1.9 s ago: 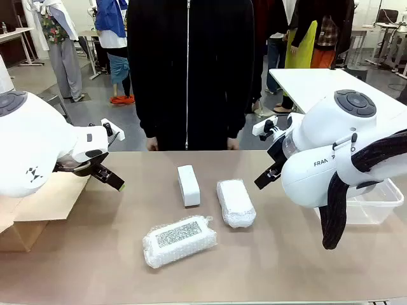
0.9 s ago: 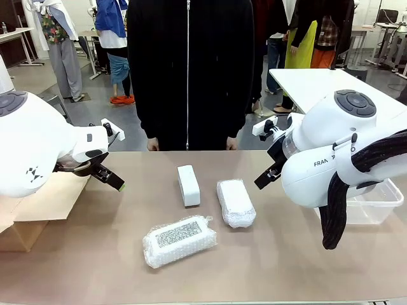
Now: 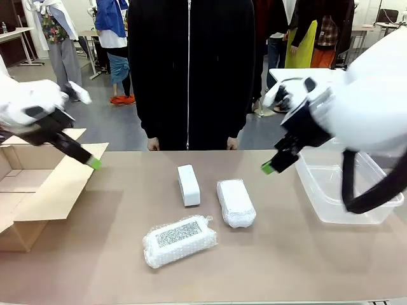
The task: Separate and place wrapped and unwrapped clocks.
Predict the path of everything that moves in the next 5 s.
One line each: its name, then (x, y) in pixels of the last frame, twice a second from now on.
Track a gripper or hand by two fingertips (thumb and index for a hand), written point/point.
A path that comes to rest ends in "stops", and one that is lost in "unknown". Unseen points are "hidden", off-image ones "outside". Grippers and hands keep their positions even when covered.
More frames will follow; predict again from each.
hand on the right: (228, 150)/(232, 152) (228, 150)/(232, 152) (228, 150)/(231, 152) (228, 149)/(232, 152) (236, 65)/(241, 70) (222, 80)/(227, 88) (202, 124)/(206, 136) (191, 140)/(193, 153) (188, 138)/(189, 152) stops
robot's left gripper: (97, 166)/(81, 153) (50, 153)/(44, 140) (40, 147)/(37, 134) (36, 150)/(37, 134) stops
robot's right gripper: (279, 149)/(266, 169) (312, 121)/(304, 146) (332, 112)/(326, 137) (332, 118)/(328, 142) (330, 122)/(326, 146) (332, 121)/(327, 145) (332, 121)/(327, 145) (332, 121)/(327, 145) (332, 120)/(326, 144) (250, 114)/(227, 124) (208, 142)/(179, 145)

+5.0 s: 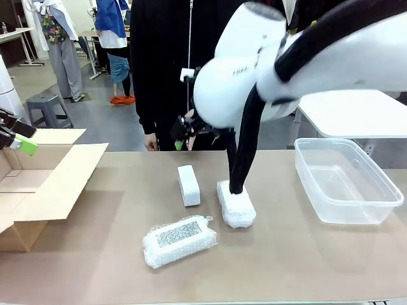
white unwrapped clock: (189, 186) (189, 186) (189, 186) (189, 186) (189, 186) (189, 186) (189, 186) (189, 186) (191, 186) (190, 158) (190, 135)
hand on the right: (188, 136)/(189, 150) (186, 135)/(189, 149) (187, 136)/(189, 149) outside outside outside outside outside (198, 81)/(201, 88) (216, 116)/(219, 121) (231, 144)/(234, 148)
robot's right gripper: (208, 142)/(179, 145) (211, 153)/(182, 156) (212, 154)/(183, 156) (205, 167)/(177, 170) (204, 179)/(176, 182) (203, 178)/(176, 182) (199, 180)/(176, 184) (194, 184)/(185, 186) (196, 183)/(182, 186) (196, 160)/(180, 163) (197, 128)/(179, 131)

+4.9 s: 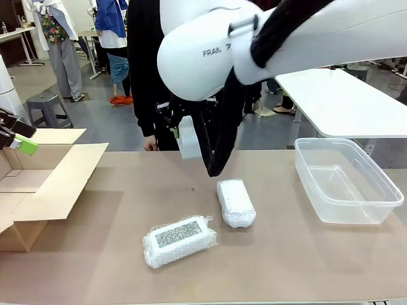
white unwrapped clock: (189, 135) (190, 131) (191, 127) (193, 126) (194, 125) (273, 129) (337, 137) (340, 163) (337, 175) (334, 184) (333, 186)
robot's right gripper: (196, 132)/(178, 134) (202, 121)/(183, 123) (198, 122)/(179, 125) (199, 121)/(180, 124) (203, 119)/(184, 122) (285, 97)/(265, 97) (354, 140)/(335, 136) (351, 163)/(334, 158) (346, 178)/(329, 174) (351, 183)/(325, 176) (357, 177)/(326, 169)

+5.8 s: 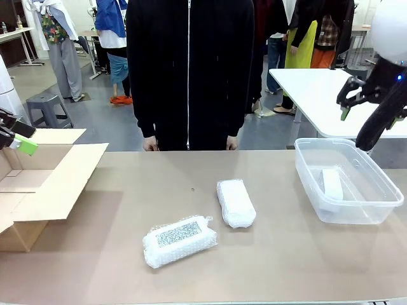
hand on the left: (156, 151)/(151, 152) (156, 151)/(151, 152) (156, 151)/(151, 152) (156, 151)/(151, 152) (156, 151)/(151, 152) (156, 151)/(151, 152) (156, 151)/(151, 152) (159, 130)/(155, 135) (176, 129)/(174, 137) (195, 133)/(196, 144) (215, 138)/(218, 152)
hand on the right: (227, 149)/(231, 151) (228, 149)/(231, 151) (228, 149)/(231, 151) (228, 149)/(231, 151) (228, 149)/(231, 151) (228, 149)/(231, 151) (228, 149)/(231, 151) (229, 149)/(233, 151) (233, 149)/(237, 151) (238, 149)/(242, 151) (243, 149)/(246, 151)
robot's right gripper: (387, 130)/(346, 121) (390, 110)/(346, 102) (390, 111)/(347, 103) (390, 111)/(347, 103) (381, 108)/(338, 103) (334, 120)/(303, 131) (334, 106)/(320, 124) (329, 129)/(320, 148) (330, 127)/(322, 147) stops

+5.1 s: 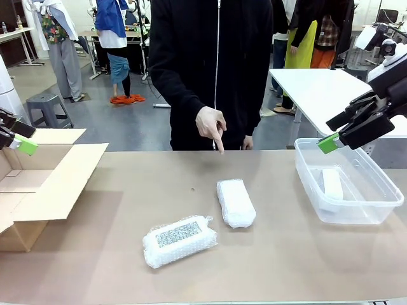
hand on the left: (219, 139)/(223, 153) (212, 135)/(216, 151) (211, 135)/(216, 150) outside outside (205, 132)/(211, 146) (206, 133)/(211, 146) (206, 133)/(211, 146) outside outside outside
hand on the right: (244, 149)/(247, 151) (237, 150)/(241, 152) (233, 149)/(237, 151) (231, 148)/(235, 150) (230, 148)/(234, 150) outside (230, 147)/(233, 149) (229, 147)/(233, 149) outside outside outside
robot's left gripper: (35, 150)/(34, 135) (72, 151)/(64, 134) (172, 191)/(145, 172) (237, 214)/(207, 197) (232, 211)/(200, 192) (249, 198)/(214, 191) (279, 198)/(243, 197) (267, 192)/(235, 194) (247, 193)/(218, 196) (246, 194)/(217, 199) (248, 196)/(219, 201)

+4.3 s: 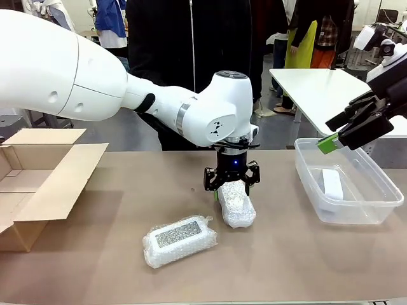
white bubble-wrapped clock: (236, 203) (236, 203) (236, 203) (237, 204) (237, 204) (237, 204) (236, 198) (230, 152) (220, 136) (218, 131) (219, 127)
hand on the left: outside outside outside outside outside outside (190, 78)/(196, 77) (167, 101)/(163, 106) (160, 138)/(155, 142) (159, 147)/(154, 150) (158, 148)/(153, 151)
robot's left gripper: (246, 193)/(217, 198) (247, 195)/(218, 200) (249, 197)/(220, 201) (248, 198)/(220, 202) (248, 201)/(220, 205) (244, 202)/(225, 204) (246, 197)/(222, 200) (243, 150)/(216, 154) (234, 125)/(203, 129) stops

